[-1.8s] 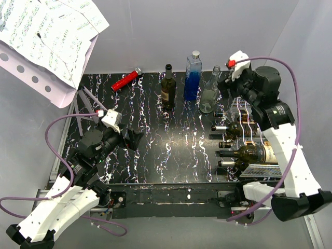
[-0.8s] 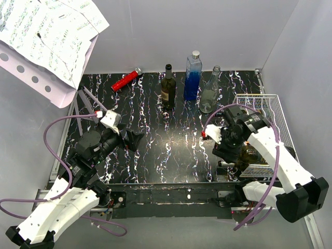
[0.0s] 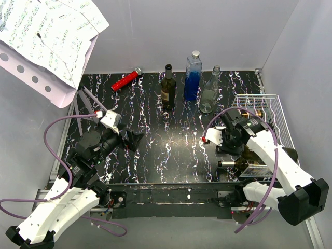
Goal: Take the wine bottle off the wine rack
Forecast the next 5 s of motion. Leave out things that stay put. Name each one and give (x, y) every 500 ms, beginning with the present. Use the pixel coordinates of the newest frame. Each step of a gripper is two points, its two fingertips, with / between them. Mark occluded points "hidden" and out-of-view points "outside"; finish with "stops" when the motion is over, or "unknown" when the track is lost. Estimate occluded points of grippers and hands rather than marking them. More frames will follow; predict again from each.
dark green wine bottle with black neck: (260, 153) (259, 149) (257, 139) (255, 128) (208, 122) (173, 125) (162, 133) stops
robot's left gripper: (126, 125)/(143, 133) (126, 125)/(143, 133) (126, 125)/(143, 133) (125, 124)/(143, 133) (125, 124)/(143, 133) (125, 124)/(143, 133) (126, 125)/(143, 133) (126, 125)/(144, 133) (130, 121)/(147, 130) (142, 116)/(158, 123) (155, 114)/(164, 118)
robot's right gripper: (232, 155)/(233, 149) (232, 142)/(234, 136) (234, 130)/(237, 124) (233, 113)/(237, 107) (197, 106)/(201, 101) (163, 109)/(167, 105) (153, 122)/(155, 117) (148, 127)/(155, 112) (163, 124)/(172, 108) (182, 135)/(193, 123) (188, 140)/(199, 129)

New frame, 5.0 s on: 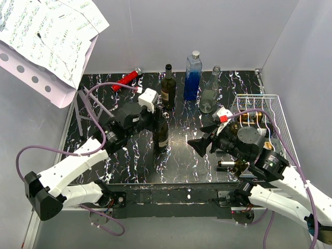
dark green wine bottle with black neck: (160, 133) (155, 127) (147, 95) (145, 83) stops
robot's left gripper: (156, 114)/(164, 118) (154, 105)/(160, 107) (147, 75)/(153, 77) (141, 60)/(147, 60) (143, 63)/(148, 62) (140, 62)/(152, 61) (143, 53)/(162, 53) (144, 56)/(163, 63) (142, 122)/(154, 134) (128, 127)/(144, 138) (120, 125)/(138, 134)
robot's right gripper: (188, 140)/(199, 129) (192, 146)/(203, 133) (196, 148)/(206, 136) (195, 151)/(206, 139) (198, 151)/(209, 139) (198, 150)/(210, 139) (198, 148)/(212, 137) (200, 138)/(216, 126) (204, 139)/(213, 124) (218, 165)/(218, 149) (224, 172)/(224, 158)

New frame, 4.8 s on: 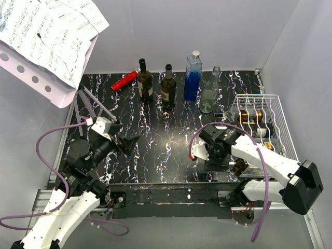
wine bottle with tan label and silver neck: (252, 164) (252, 164) (252, 164) (252, 164) (251, 164) (248, 163) (237, 161) (222, 160) (205, 158) (185, 153) (171, 150)
robot's left gripper: (122, 125)/(139, 135) (120, 125)/(138, 133) (121, 125)/(138, 134) (117, 125)/(135, 134) (115, 125)/(133, 134) (113, 125)/(131, 133) (112, 125)/(131, 133) (110, 125)/(129, 132) (102, 125)/(122, 130) stops
robot's right gripper: (223, 171)/(222, 157) (226, 172)/(225, 159) (230, 174)/(230, 161) (230, 172)/(231, 161) (231, 172)/(232, 162) (231, 166)/(231, 160) (217, 163)/(217, 158) (201, 162)/(202, 156) (184, 158)/(184, 152) (167, 145)/(169, 140) (156, 140)/(158, 134)

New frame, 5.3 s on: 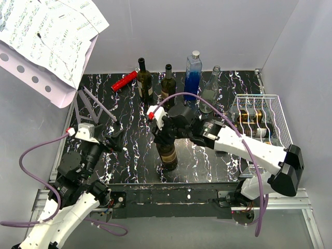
wine bottle with tan label and silver neck: (167, 151) (170, 153) (170, 153) (170, 153) (165, 146) (154, 128) (144, 109) (142, 106) stops
robot's left gripper: (103, 125)/(123, 129) (117, 126)/(135, 134) (135, 128)/(149, 140) (158, 135)/(171, 147) (167, 133)/(171, 135) (149, 105)/(154, 106) (141, 90)/(146, 91) (139, 88)/(144, 89) (138, 88)/(143, 89) (132, 84)/(150, 86) (134, 75)/(153, 80)
robot's right gripper: (153, 140)/(156, 135) (154, 141)/(159, 129) (170, 137)/(178, 123) (190, 137)/(201, 125) (195, 139)/(207, 127) (192, 143)/(202, 131) (192, 144)/(203, 133) (193, 145)/(204, 134) (193, 146)/(204, 135) (194, 147)/(205, 135) (196, 145)/(208, 132)

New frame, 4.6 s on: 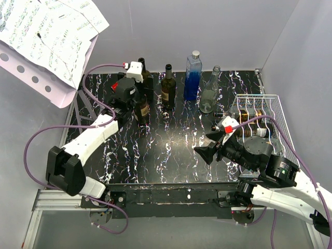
clear square bottle with black and gold label: hidden (250, 147) (250, 147) (250, 147) (250, 147) (250, 147) (250, 148) (250, 149) (247, 152) (239, 153) (228, 155)
white wire wine rack: (264, 135) (264, 135) (264, 135) (264, 135) (264, 135) (264, 135) (264, 136) (264, 139) (264, 143) stops
dark wine bottle with white label: (246, 130) (246, 130) (246, 130) (246, 130) (246, 130) (246, 130) (246, 130) (246, 133) (246, 137) stops
clear square bottle with black and gold label: (243, 115) (243, 115) (243, 115) (243, 115) (243, 115) (243, 115) (243, 116) (243, 118) (242, 122) stops
robot's left gripper: (131, 82)/(151, 84) (134, 78)/(153, 85) (136, 122)/(150, 134) (135, 128)/(148, 140) (135, 128)/(147, 141) stops
robot's right gripper: (194, 147)/(205, 135) (200, 145)/(211, 130) (223, 153)/(225, 137) (232, 153)/(234, 139) (230, 153)/(232, 141) (230, 152)/(231, 142) (230, 150)/(231, 142) (228, 149)/(228, 143) (225, 153)/(225, 148) (219, 155)/(219, 149) (209, 158)/(208, 152)

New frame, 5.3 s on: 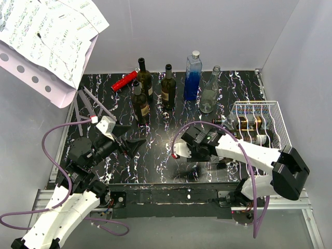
clear square bottle with black and gold label: (223, 155) (210, 155) (192, 154) (172, 143) (166, 120) (164, 110) stops
robot's left gripper: (131, 127)/(145, 138) (123, 125)/(140, 134) (121, 125)/(138, 134) (118, 124)/(135, 133) (107, 123)/(126, 129) (106, 123)/(126, 129) (107, 123)/(126, 129) (107, 123)/(126, 129) (114, 123)/(132, 130) (119, 124)/(136, 131) (119, 124)/(136, 132)
robot's right gripper: (203, 158)/(203, 153) (189, 157)/(189, 151) (175, 145)/(177, 139) (160, 129)/(163, 124) (157, 103)/(161, 100) (158, 94)/(163, 91) (157, 89)/(164, 85) (161, 89)/(175, 80) (190, 121)/(198, 106) (211, 141)/(212, 127) (218, 143)/(219, 131)

